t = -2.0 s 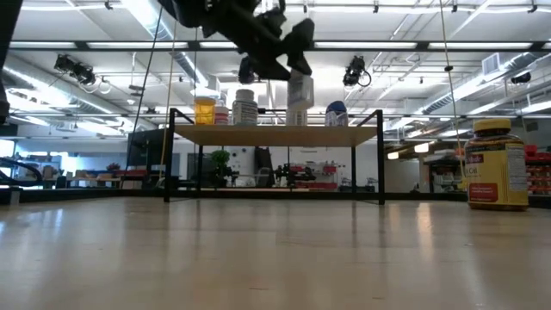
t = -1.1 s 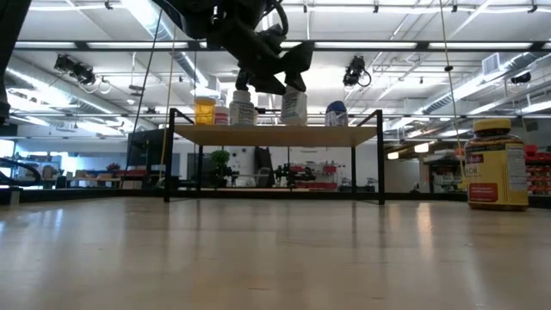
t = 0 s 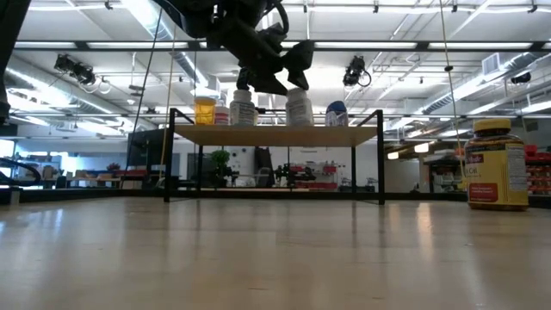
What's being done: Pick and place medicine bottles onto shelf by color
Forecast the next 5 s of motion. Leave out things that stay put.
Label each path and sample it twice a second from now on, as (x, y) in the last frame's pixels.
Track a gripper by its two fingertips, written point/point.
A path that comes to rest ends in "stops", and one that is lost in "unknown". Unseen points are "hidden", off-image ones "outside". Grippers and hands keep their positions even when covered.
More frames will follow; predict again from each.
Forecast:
robot's left gripper: (290, 101)/(309, 95) (303, 74)/(324, 65) (292, 26)/(310, 20) (263, 2)/outside outside outside outside outside outside outside outside
robot's right gripper: outside outside outside outside/(404, 3) (329, 35)/(350, 46) (308, 69)/(324, 77) (303, 86)/(319, 91) stops

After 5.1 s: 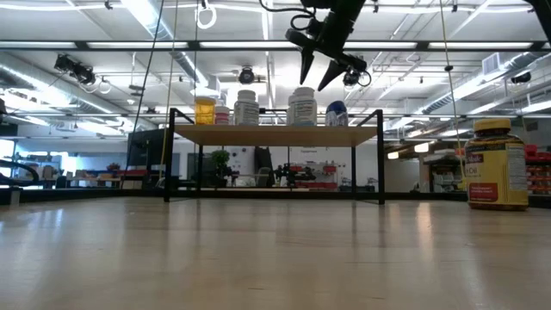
robot's right gripper: (301, 84)/(318, 91) (302, 97)/(319, 103) (299, 98)/(316, 104) (297, 104)/(313, 111) (295, 103)/(311, 110) (294, 75)/(310, 84) (323, 84)/(341, 89) (309, 91)/(328, 98) (330, 81)/(349, 87) (368, 71)/(397, 76) (442, 89)/(478, 88)

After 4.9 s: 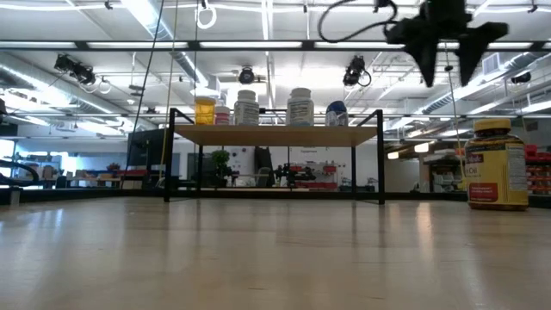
yellow fish oil bottle: (496, 166) (496, 166) (496, 166) (496, 166) (491, 167) (485, 168) (481, 168) (479, 168) (455, 144) (416, 104) (383, 73)
robot's right gripper: (429, 87)/(463, 87) (471, 115)/(512, 109) (474, 125)/(514, 117) (480, 134)/(523, 125) (471, 140)/(508, 134) (473, 141)/(505, 135) (470, 140)/(507, 131) (458, 143)/(490, 137) (458, 133)/(485, 129) (411, 67)/(434, 72) (372, 45)/(390, 52)

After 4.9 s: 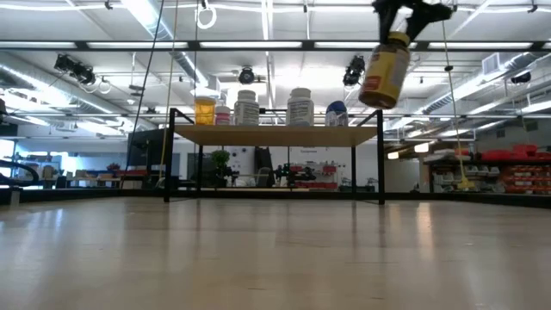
yellow fish oil bottle: (386, 71) (372, 78) (359, 84) (346, 90) (346, 93) (347, 95) (348, 96) stops
robot's right gripper: (385, 45)/(404, 52) (340, 57)/(356, 63) (341, 64)/(356, 69) (342, 65)/(355, 70) (345, 72)/(357, 76) (344, 72)/(356, 77) (340, 71)/(355, 76) (339, 67)/(357, 73) (333, 22)/(350, 33) (349, 0)/(359, 11) (388, 39)/(388, 39)

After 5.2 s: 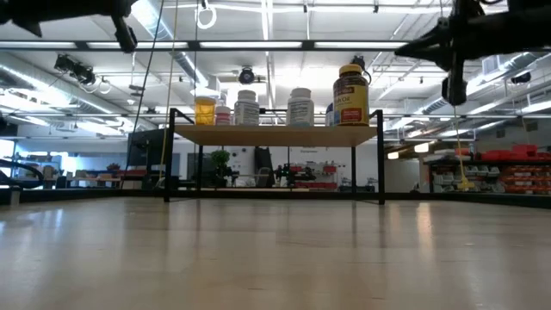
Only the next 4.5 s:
robot's left gripper: outside (157, 18)/(157, 18) (160, 43)/(160, 43) (152, 122)/(151, 121) stops
robot's right gripper: (394, 53)/(394, 53) (404, 81)/(404, 81) (403, 87)/(403, 87) (404, 96)/(404, 96) (402, 60)/(401, 62) outside outside stops

